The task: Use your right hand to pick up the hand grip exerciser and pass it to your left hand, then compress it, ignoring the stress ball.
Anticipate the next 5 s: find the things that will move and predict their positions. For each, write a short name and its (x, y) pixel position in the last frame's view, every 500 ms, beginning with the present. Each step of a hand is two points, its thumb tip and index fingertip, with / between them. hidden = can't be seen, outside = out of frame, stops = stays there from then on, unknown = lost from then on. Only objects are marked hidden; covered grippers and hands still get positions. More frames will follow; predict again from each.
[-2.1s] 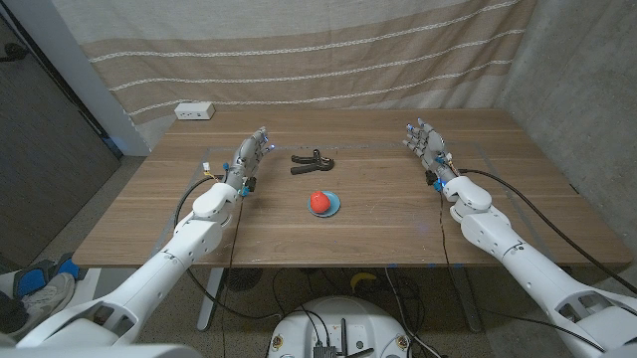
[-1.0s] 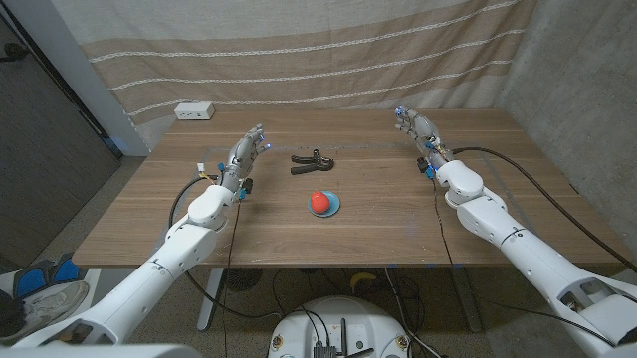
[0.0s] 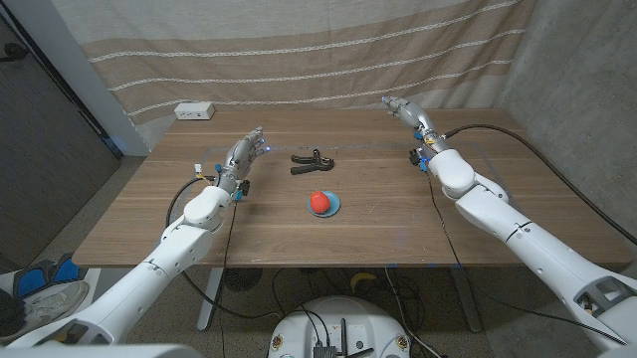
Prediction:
right robot hand: (389, 112)/(383, 98) (379, 102)/(375, 94) (372, 103)/(368, 96) (364, 107)/(359, 99) (357, 113)/(353, 103) (351, 119)/(347, 107) (344, 124)/(341, 112) (340, 131)/(337, 120) (336, 137)/(333, 126) (332, 141)/(330, 132) (331, 146)/(329, 137)

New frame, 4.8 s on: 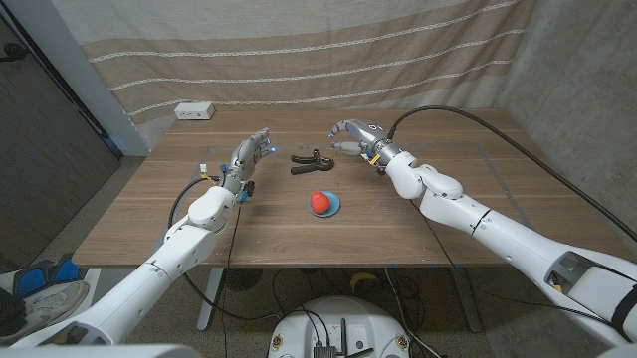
right robot hand: (331, 144)/(329, 135) (331, 148)/(329, 139) (330, 151)/(328, 143) (329, 155)/(327, 147) (329, 158)/(327, 151) (328, 162)/(325, 155) (327, 165)/(325, 157) stops

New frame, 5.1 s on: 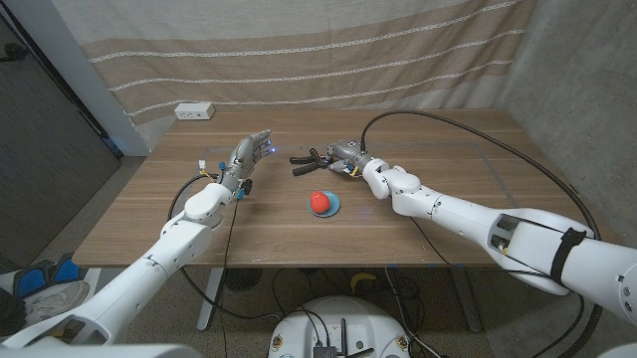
black hand grip exerciser: (312, 162) (313, 162) (316, 153) (313, 147) (311, 142) (309, 139) (308, 138) (305, 133) (300, 131) (295, 128) (291, 122)
left robot hand: (270, 137)/(270, 130) (270, 136)/(270, 128) (269, 135)/(270, 128) (270, 135)/(267, 127) (272, 134)/(265, 125) (276, 135)/(265, 122) (281, 135)/(266, 118) (285, 137)/(268, 116) (290, 138)/(272, 113) (294, 138)/(276, 110) (296, 140)/(277, 109)
right robot hand: (328, 167)/(327, 159) (329, 167)/(329, 158) (331, 159)/(331, 151) (330, 154)/(329, 146) (328, 149)/(326, 140) (326, 146)/(324, 137) (324, 145)/(321, 136) (323, 139)/(318, 130) (318, 135)/(314, 128) (314, 133)/(309, 125) (309, 129)/(305, 122)

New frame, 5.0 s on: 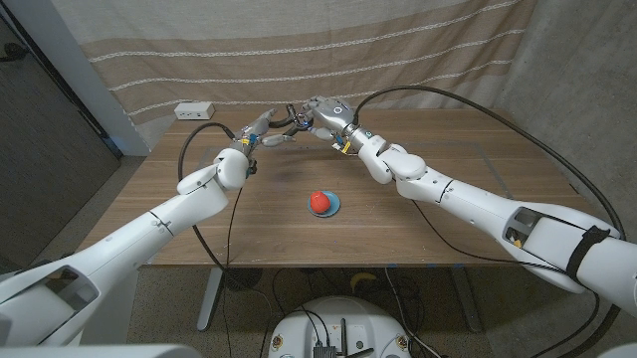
black hand grip exerciser: (291, 122) (287, 121) (284, 122) (282, 122) (280, 122) (278, 120) (277, 116) (275, 113) (271, 112) (268, 111) (264, 109)
left robot hand: (296, 140)/(277, 109) (293, 140)/(279, 108) (290, 141)/(281, 111) (288, 141)/(282, 113) (286, 140)/(280, 113) (285, 138)/(276, 113) (287, 134)/(273, 111) (288, 131)/(269, 109) (288, 129)/(265, 109) (285, 127)/(263, 110) (280, 125)/(262, 110)
right robot hand: (309, 129)/(305, 122) (304, 127)/(300, 121) (301, 127)/(297, 121) (300, 126)/(295, 119) (301, 119)/(298, 112) (304, 110)/(302, 102) (309, 103)/(307, 93) (314, 96)/(311, 86) (316, 93)/(313, 85) (318, 90)/(316, 84) (321, 88)/(319, 82)

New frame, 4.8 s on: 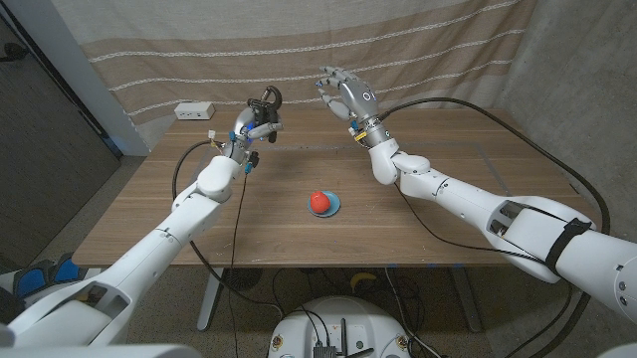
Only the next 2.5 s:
left robot hand: (282, 126)/(261, 110) (278, 122)/(263, 110) (276, 119)/(265, 110) stops
right robot hand: (320, 88)/(317, 83) (324, 87)/(322, 81) (328, 86)/(327, 80) (333, 86)/(332, 80) (339, 87)/(338, 81) (346, 89)/(345, 83)

